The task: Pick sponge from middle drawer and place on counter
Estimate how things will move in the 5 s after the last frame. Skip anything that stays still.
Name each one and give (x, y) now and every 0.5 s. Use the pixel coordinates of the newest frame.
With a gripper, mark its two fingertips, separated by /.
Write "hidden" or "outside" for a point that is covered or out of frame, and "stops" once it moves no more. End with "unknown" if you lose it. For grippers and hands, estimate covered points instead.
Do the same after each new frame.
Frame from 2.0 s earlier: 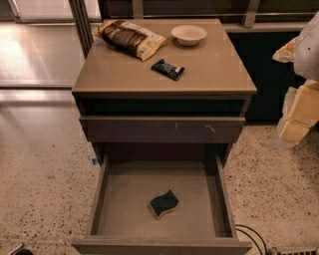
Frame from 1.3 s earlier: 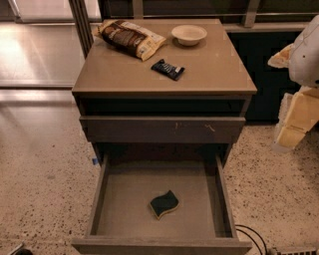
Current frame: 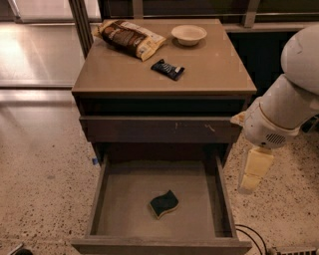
robot gripper: (245, 192)/(231, 120) (242, 194)/(228, 123) (235, 200)/(217, 130) (222, 211)/(208, 142) (212, 220)/(201, 152) (213, 219)/(203, 152) (211, 221)/(203, 155) (196, 228)/(186, 167) (181, 235)/(169, 178) (182, 236)/(170, 181) (178, 235)/(167, 184)

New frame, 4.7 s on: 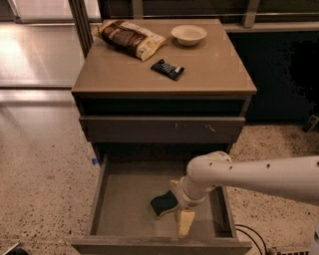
green and yellow sponge: (164, 204) (164, 204) (164, 204) (164, 204) (164, 204) (164, 204) (165, 203) (165, 203) (167, 203) (168, 203) (171, 198)
robot gripper: (183, 237)/(171, 182) (175, 235)/(165, 184) (171, 233)/(162, 185) (168, 231)/(160, 184) (164, 229)/(158, 184) (162, 223)/(157, 188) (160, 218)/(156, 192) (159, 214)/(156, 195) (161, 214)/(157, 195) (163, 215)/(158, 196) (168, 213)/(159, 191)

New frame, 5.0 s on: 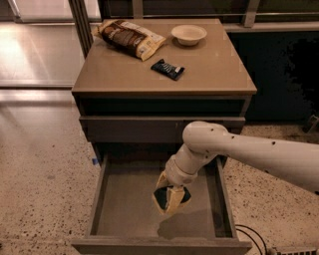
green and yellow sponge: (171, 198) (170, 174) (170, 157) (171, 142) (172, 127) (183, 105) (193, 83) (198, 75) (200, 71) (201, 69) (204, 65)
robot gripper: (168, 213)/(159, 191) (168, 188)/(157, 168) (168, 171)/(157, 151) (168, 157)/(157, 137) (168, 142)/(158, 123) (178, 120)/(168, 101) (187, 98)/(178, 79) (189, 89)/(182, 71) (191, 84)/(183, 67) (191, 81)/(185, 64) (192, 76)/(189, 61)

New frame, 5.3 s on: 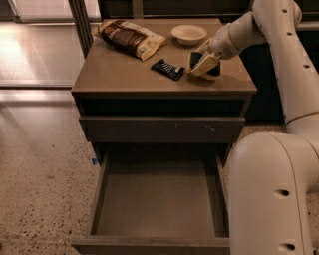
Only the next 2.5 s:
robot gripper: (192, 74)/(190, 60) (192, 78)/(190, 64) (192, 78)/(190, 64) (192, 77)/(191, 63) (192, 79)/(194, 55) (191, 82)/(198, 48)

